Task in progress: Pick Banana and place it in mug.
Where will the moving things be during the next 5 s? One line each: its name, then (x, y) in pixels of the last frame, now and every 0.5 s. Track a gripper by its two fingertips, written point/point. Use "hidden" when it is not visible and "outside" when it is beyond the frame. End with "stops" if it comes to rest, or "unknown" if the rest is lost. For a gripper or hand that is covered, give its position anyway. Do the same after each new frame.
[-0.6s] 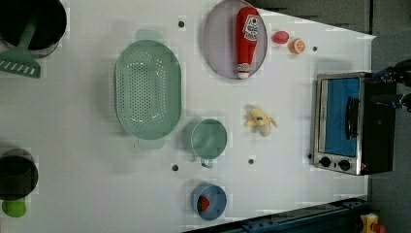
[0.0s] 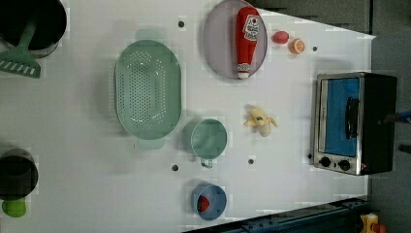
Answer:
yellow peeled plush banana: (260, 120) (260, 120) (260, 120) (260, 120) (261, 119) (276, 110) (288, 110) (293, 120) (263, 134) (224, 143) (206, 139)
robot gripper: (379, 122)/(398, 147) (327, 124)/(338, 141) (275, 126)/(278, 134) (252, 125)/(253, 129) (253, 122)/(253, 125) (269, 113)/(269, 117) (279, 114)/(279, 118) (283, 125)/(283, 129) (252, 139)/(252, 143) (214, 147)/(214, 151) (210, 141)/(211, 145)

